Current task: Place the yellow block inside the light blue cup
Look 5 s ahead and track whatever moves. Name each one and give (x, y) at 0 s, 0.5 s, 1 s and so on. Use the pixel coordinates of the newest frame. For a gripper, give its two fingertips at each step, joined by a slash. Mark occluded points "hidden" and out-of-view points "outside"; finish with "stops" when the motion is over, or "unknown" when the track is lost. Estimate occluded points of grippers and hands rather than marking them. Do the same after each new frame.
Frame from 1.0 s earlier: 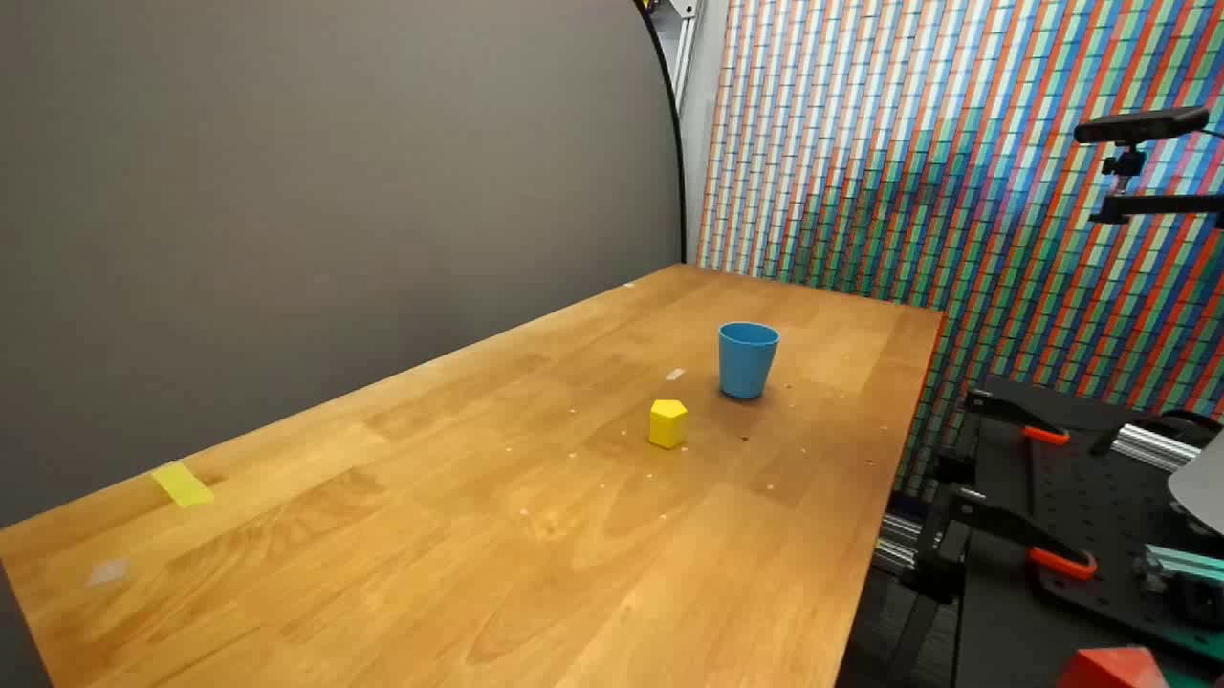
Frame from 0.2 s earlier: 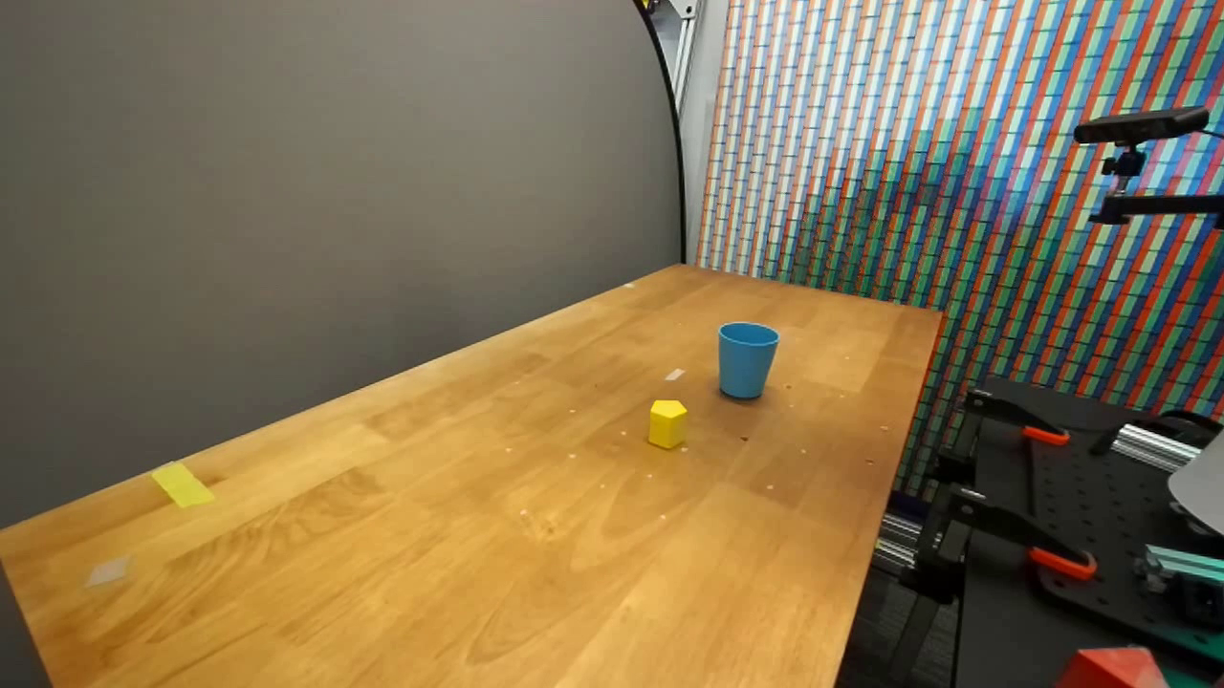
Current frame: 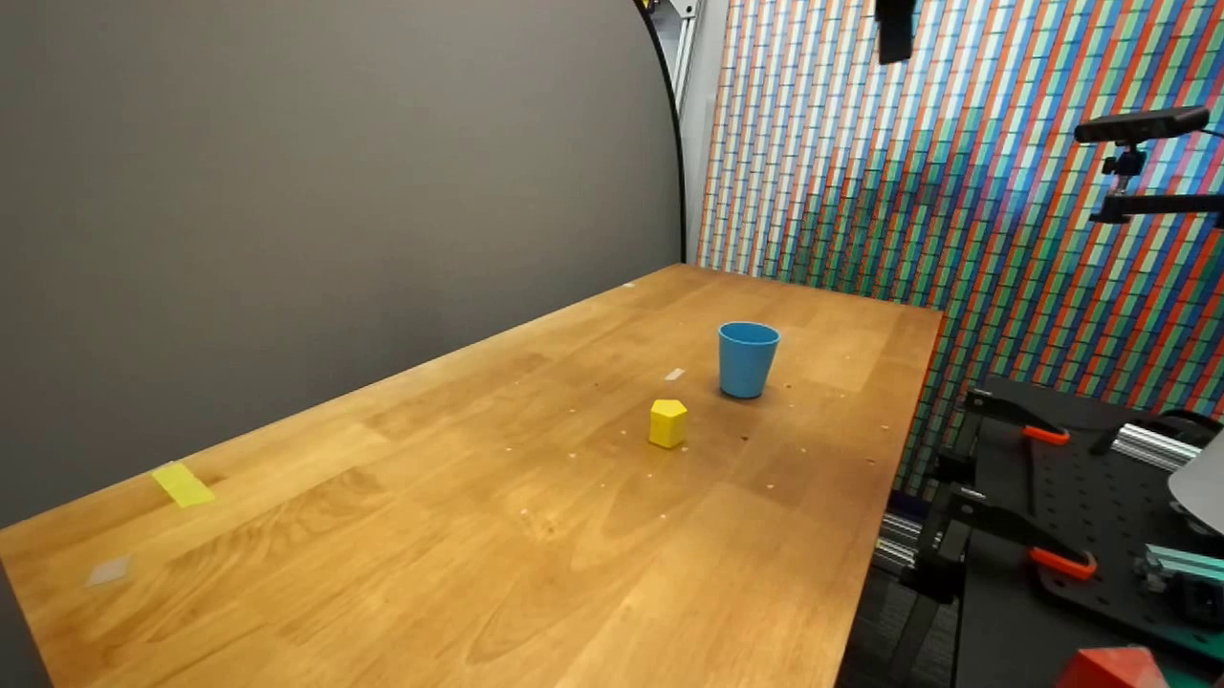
yellow block: (667, 424) (667, 424) (667, 424) (667, 424) (667, 424) (666, 422) (661, 415) (665, 394) (701, 320) (729, 278) (743, 297)
gripper: (900, 57)/outside (748, 245)/(711, 215) (718, 344)/(667, 364) (738, 355)/(687, 390) (724, 399)/(672, 437) (694, 401)/(641, 437) (684, 413)/(648, 441) (659, 383)/(633, 400) (676, 250)/(647, 258) (766, 300)/(734, 308) (791, 313)/(758, 322)

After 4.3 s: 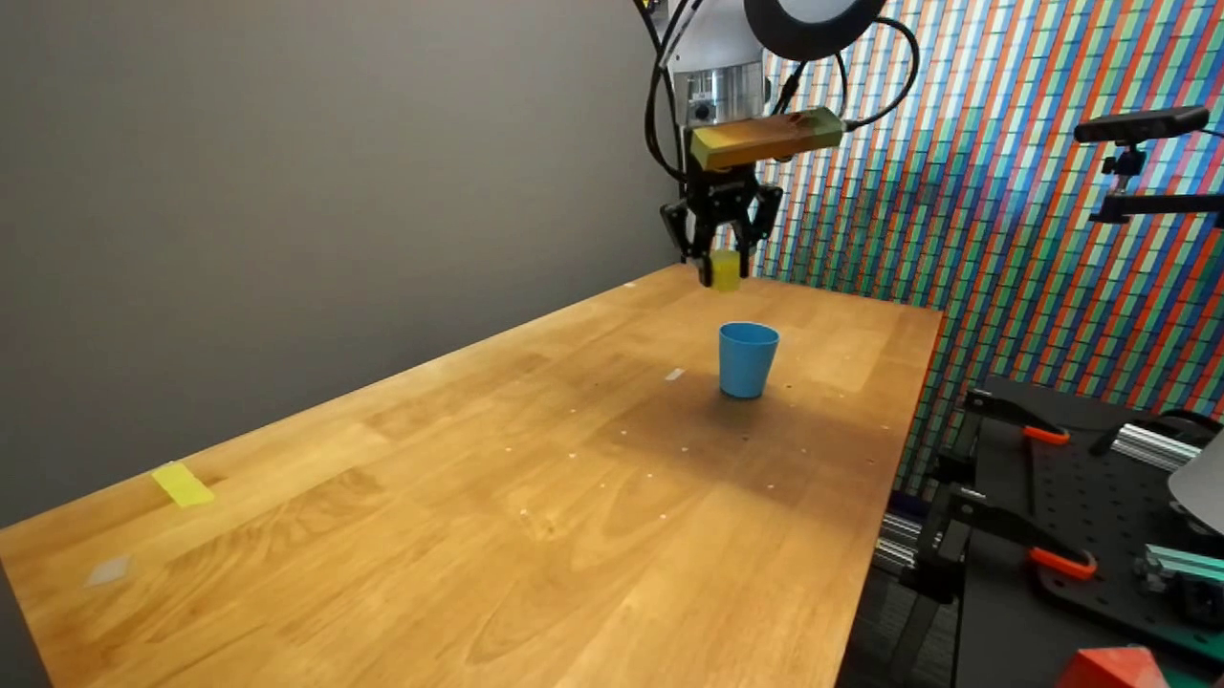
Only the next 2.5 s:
yellow block: (725, 271) (739, 290) (752, 309) (765, 327) hidden hidden
gripper: (740, 278)/(708, 285) (790, 315)/(757, 323) (785, 315)/(753, 323) (780, 333)/(746, 342) (760, 319)/(698, 333) (692, 235)/(629, 226)

